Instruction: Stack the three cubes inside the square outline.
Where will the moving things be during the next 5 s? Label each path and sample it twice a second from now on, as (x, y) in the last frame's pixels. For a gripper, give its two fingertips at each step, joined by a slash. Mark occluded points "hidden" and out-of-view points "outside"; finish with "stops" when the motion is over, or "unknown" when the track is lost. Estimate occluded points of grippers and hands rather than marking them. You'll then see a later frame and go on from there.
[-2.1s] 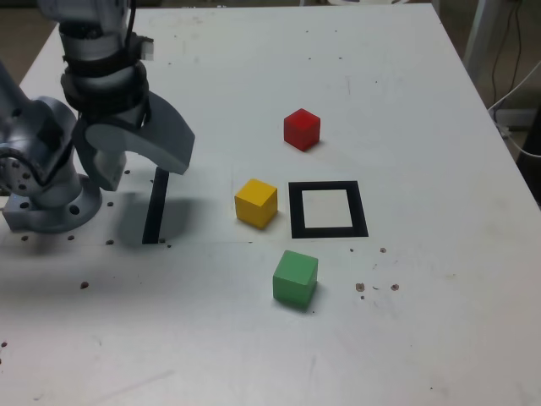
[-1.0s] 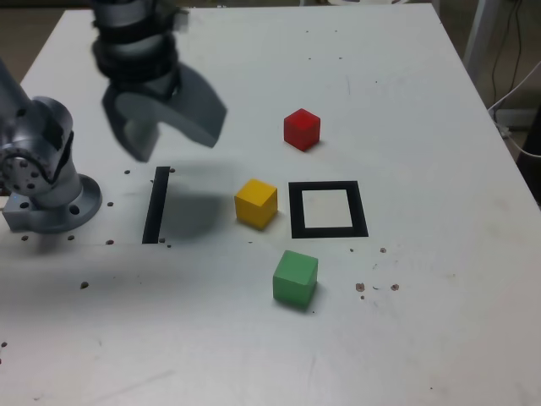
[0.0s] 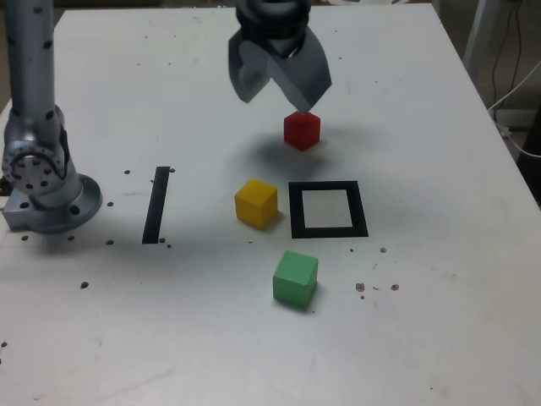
red cube: (302, 129) (302, 129) (300, 129) (297, 130) (297, 129) (302, 151) (311, 174) (322, 187) (325, 195) (329, 197) (330, 197)
gripper: (314, 125)/(260, 95) (322, 137)/(278, 112) (308, 139)/(284, 126) (296, 137)/(287, 132) (296, 129)/(287, 126) (301, 159)/(291, 158) (316, 187)/(306, 187) (321, 197)/(311, 197) (353, 202)/(311, 203) (381, 195)/(310, 197) (348, 161)/(269, 152)

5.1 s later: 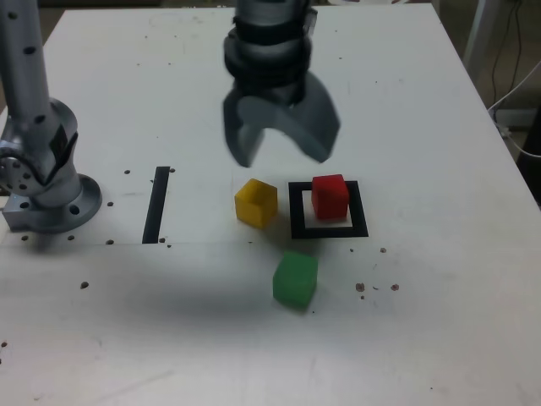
yellow cube: (256, 203) (256, 203) (256, 203) (256, 203) (253, 203) (249, 199) (249, 175) (295, 169) (314, 168) (324, 165) (329, 169)
gripper: (334, 171)/(258, 154) (283, 184)/(217, 160) (275, 212)/(216, 186) (283, 227)/(229, 201) (258, 221)/(231, 208) (242, 207)/(237, 205) (242, 184)/(236, 183) (287, 176)/(281, 176) (312, 177)/(307, 177) (320, 173)/(315, 173) (324, 181)/(316, 181)

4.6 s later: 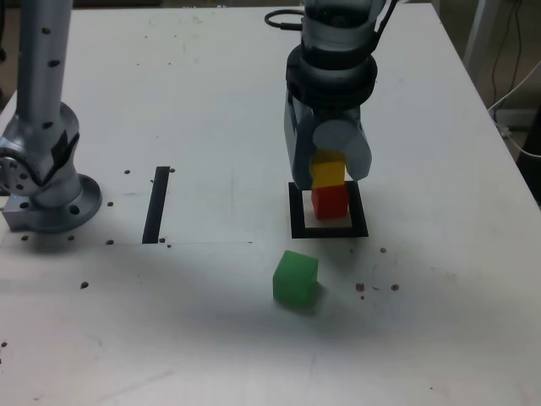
yellow cube: (326, 165) (329, 171) (338, 172) stops
green cube: (295, 278) (295, 278) (295, 278) (295, 278) (295, 278) (295, 278) (295, 278) (295, 278) (292, 273) (290, 269) (279, 248)
gripper: (320, 174)/(315, 175) (327, 181)/(316, 182) (396, 179)/(322, 183) (378, 155)/(303, 159) (348, 151)/(268, 152) (341, 194)/(258, 183) (341, 268)/(261, 245) (327, 295)/(270, 276) (314, 293)/(274, 278) (308, 291)/(277, 279) (275, 257)/(271, 255)

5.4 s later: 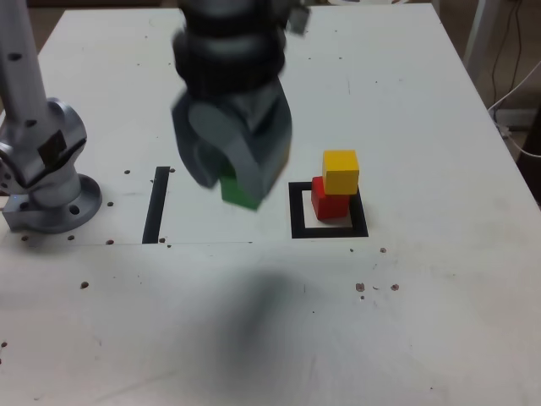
green cube: (244, 179) (283, 149) (322, 119) (335, 130) (340, 138) (343, 143) (340, 147) stops
gripper: (232, 176)/(232, 176) (292, 114)/(292, 114) (318, 110)/(318, 110) (323, 133)/(322, 133) (343, 140)/(337, 140) (344, 145)/(335, 145) (399, 145)/(321, 148) (397, 124)/(314, 130) (367, 114)/(278, 122) (270, 142)/(188, 141) (203, 192)/(126, 181)

